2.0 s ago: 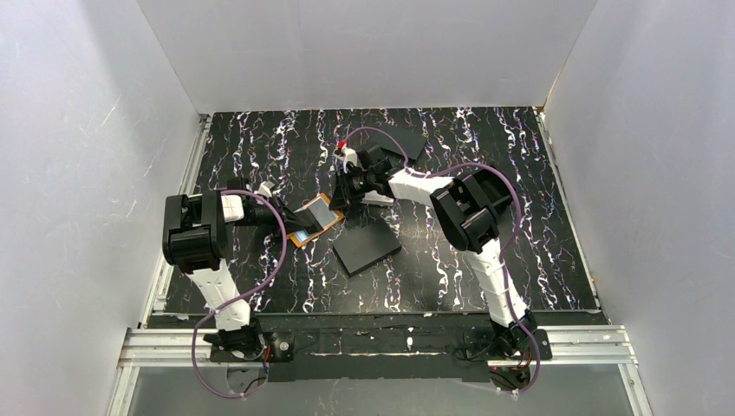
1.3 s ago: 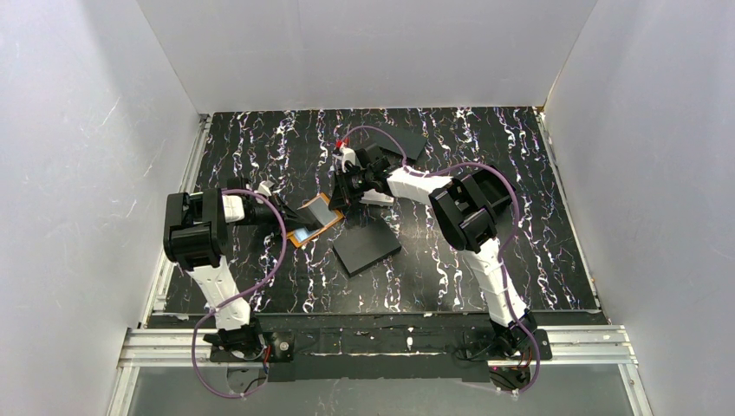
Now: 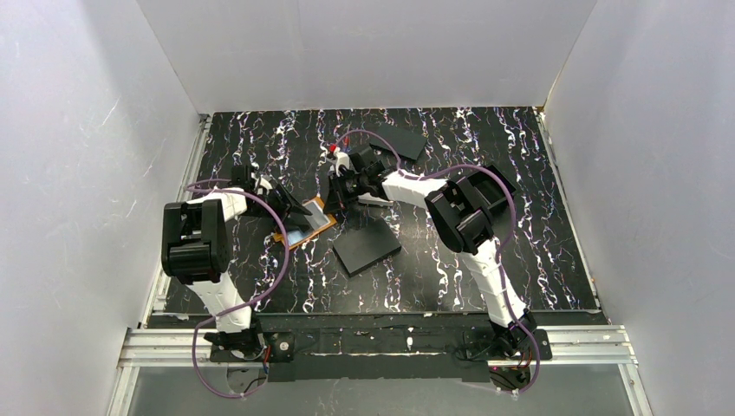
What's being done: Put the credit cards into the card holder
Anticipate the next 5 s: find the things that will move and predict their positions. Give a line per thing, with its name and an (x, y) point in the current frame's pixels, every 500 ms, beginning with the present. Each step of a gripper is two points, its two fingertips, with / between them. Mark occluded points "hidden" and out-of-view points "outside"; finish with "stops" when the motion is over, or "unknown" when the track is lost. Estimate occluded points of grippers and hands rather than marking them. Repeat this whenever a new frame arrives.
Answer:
robot's left gripper: (303, 226)/(311, 214) (309, 224)/(318, 217) (297, 226)/(313, 216) (299, 229)/(312, 219) (309, 224)/(320, 215) (294, 229)/(308, 219) (302, 227)/(315, 218) (307, 224)/(321, 215) (306, 222)/(322, 214) (292, 224)/(300, 218) (287, 234)/(293, 230)
robot's right gripper: (324, 212)/(324, 212) (324, 213)/(324, 213) (322, 215)/(322, 215) (322, 215)/(322, 215) (322, 215)/(322, 215) (322, 215)/(322, 215) (322, 215)/(322, 215) (322, 215)/(322, 215) (322, 214)/(323, 214) (324, 216)/(329, 214) (306, 224)/(307, 224)

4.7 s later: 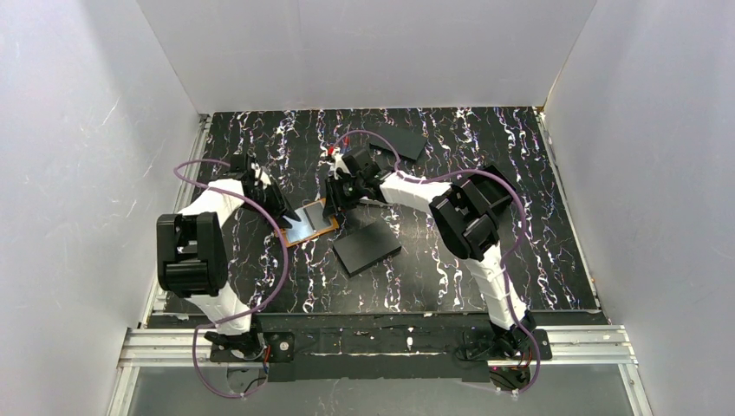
robot's left gripper: (292, 225)/(299, 219) (286, 235)/(293, 230) (279, 238)/(288, 232) (273, 229)/(284, 222) (293, 217)/(301, 209) (294, 239)/(300, 234) (282, 244)/(289, 239) (288, 220)/(305, 212) (309, 212)/(325, 210) stops
robot's right gripper: (323, 216)/(328, 214) (306, 225)/(307, 224) (292, 231)/(292, 231) (302, 230)/(302, 230) (305, 233)/(307, 233) (310, 233)/(311, 233) (309, 231)/(311, 230) (358, 191)/(367, 186) (467, 184)/(474, 178) (474, 199)/(481, 192) (474, 202)/(482, 193)

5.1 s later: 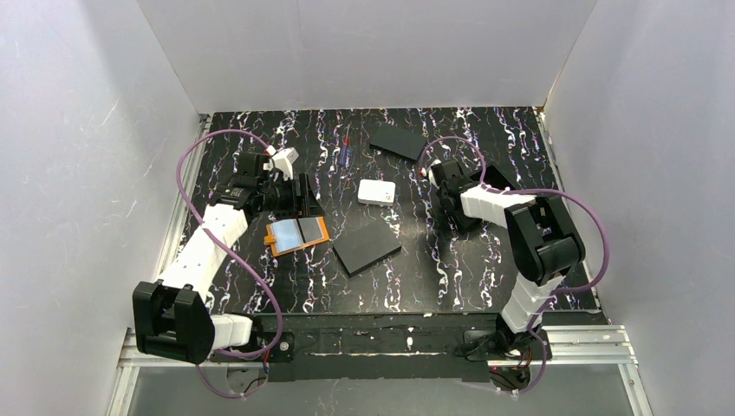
robot's left gripper: (307, 214)/(324, 212) (307, 214)/(324, 212) (307, 214)/(324, 212) (307, 214)/(324, 212) (307, 214)/(324, 212) (307, 214)/(324, 212) (307, 213)/(324, 212) (307, 213)/(324, 212) (308, 215)/(325, 213) (310, 215)/(326, 213) (323, 218)/(336, 214)
robot's right gripper: (473, 203)/(482, 194) (474, 200)/(481, 193) (478, 198)/(480, 196) (484, 190)/(484, 190) (482, 186)/(482, 186) (475, 193)/(484, 187) (477, 194)/(486, 188) (476, 188)/(476, 188) (455, 198)/(455, 198) (463, 188)/(463, 188) (462, 175)/(462, 175)

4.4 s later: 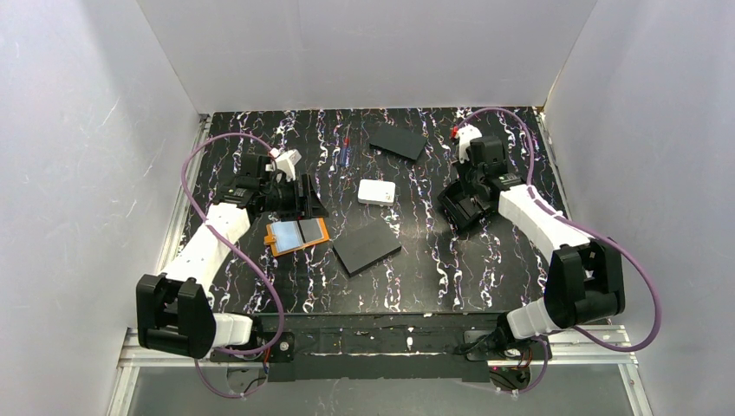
black credit card: hidden (442, 180) (388, 184) (365, 189) (356, 193) (349, 195) (344, 193) (318, 212) (303, 225) (303, 229) (305, 231)
robot's left gripper: (313, 216)/(328, 213) (333, 217)/(343, 210) (353, 199)/(360, 186) (357, 194)/(359, 190) (351, 201)/(352, 201) (345, 197)/(346, 197) (323, 192)/(329, 190) (265, 232)/(276, 223) (274, 238)/(280, 233) stops
robot's right gripper: (468, 182)/(468, 182) (445, 171)/(445, 171) (392, 174)/(392, 174) (371, 178)/(371, 178) (354, 198)/(358, 198) (359, 199)/(359, 198) (349, 197)/(349, 197) (314, 221)/(314, 221) (305, 232)/(305, 232) stops

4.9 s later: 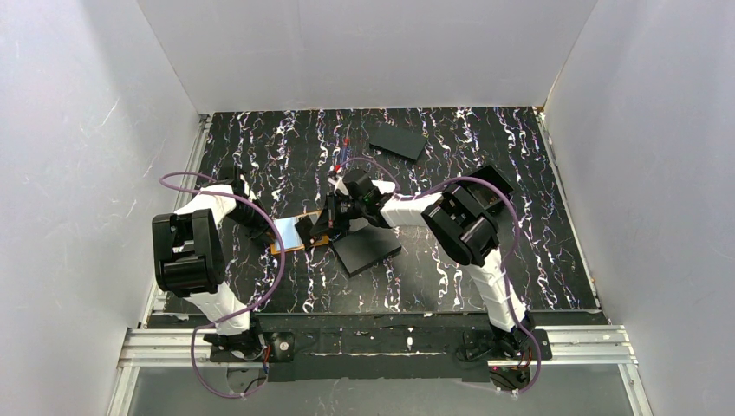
orange card holder: (299, 232) (299, 232) (299, 232) (299, 232) (302, 232) (305, 231) (311, 229) (316, 228) (320, 226) stops
robot's left gripper: (273, 241)/(279, 238) (273, 241)/(279, 238) (274, 241)/(279, 238) (274, 241)/(279, 238) (277, 242)/(281, 238) (281, 243)/(285, 239) (282, 244)/(286, 240) (284, 244)/(288, 241) (287, 243)/(291, 240) stops
robot's right gripper: (311, 233)/(311, 233) (309, 235)/(309, 235) (305, 230)/(305, 230) (302, 232)/(302, 232) (296, 233)/(301, 234) (301, 236)/(308, 235) (304, 236)/(313, 233) (308, 233)/(319, 229) (316, 231)/(326, 227) (313, 237)/(322, 229) (322, 227)/(332, 222)

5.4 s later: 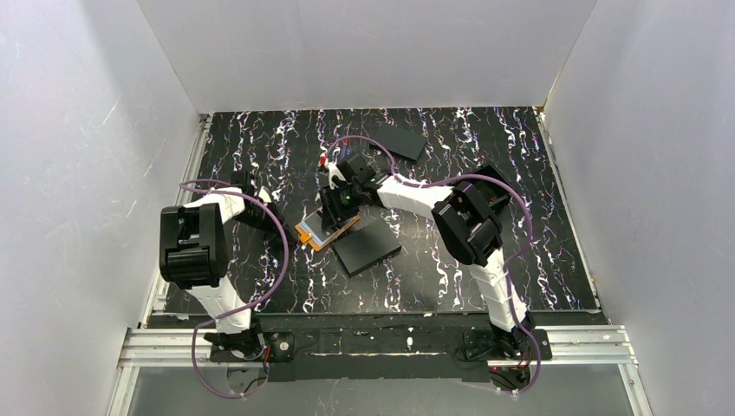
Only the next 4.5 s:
robot's left gripper: (294, 243)/(298, 240) (299, 244)/(302, 241) (288, 240)/(295, 235) (298, 232)/(305, 226) (297, 239)/(306, 232) (304, 234)/(314, 226) (309, 237)/(316, 231) (310, 238)/(317, 232) (313, 248)/(318, 242) (306, 256)/(309, 254)
robot's right gripper: (322, 228)/(330, 224) (318, 234)/(325, 230) (327, 223)/(338, 217) (361, 209)/(374, 206) (354, 218)/(366, 215) (351, 220)/(364, 216) (329, 227)/(334, 225) (323, 237)/(323, 237) (323, 237)/(323, 237) (323, 219)/(336, 214)

